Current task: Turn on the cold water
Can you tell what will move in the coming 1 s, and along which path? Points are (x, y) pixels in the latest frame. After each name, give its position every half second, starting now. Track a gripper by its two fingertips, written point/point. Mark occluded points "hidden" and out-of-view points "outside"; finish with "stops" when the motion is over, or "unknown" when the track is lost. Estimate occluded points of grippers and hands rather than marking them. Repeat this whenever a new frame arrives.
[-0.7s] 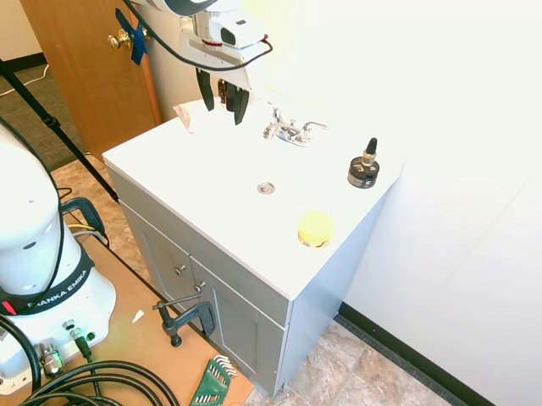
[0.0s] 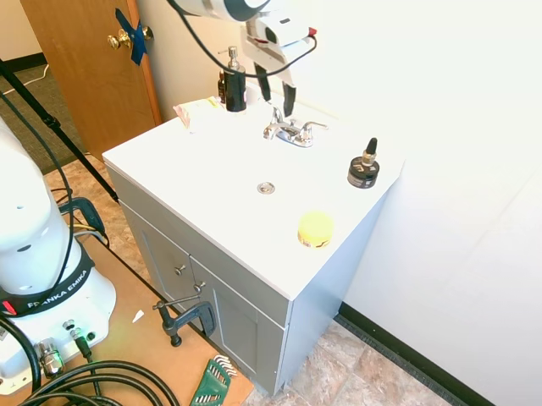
robot gripper: (268, 100)/(287, 116) (314, 110)/(331, 122) (321, 124)/(337, 136)

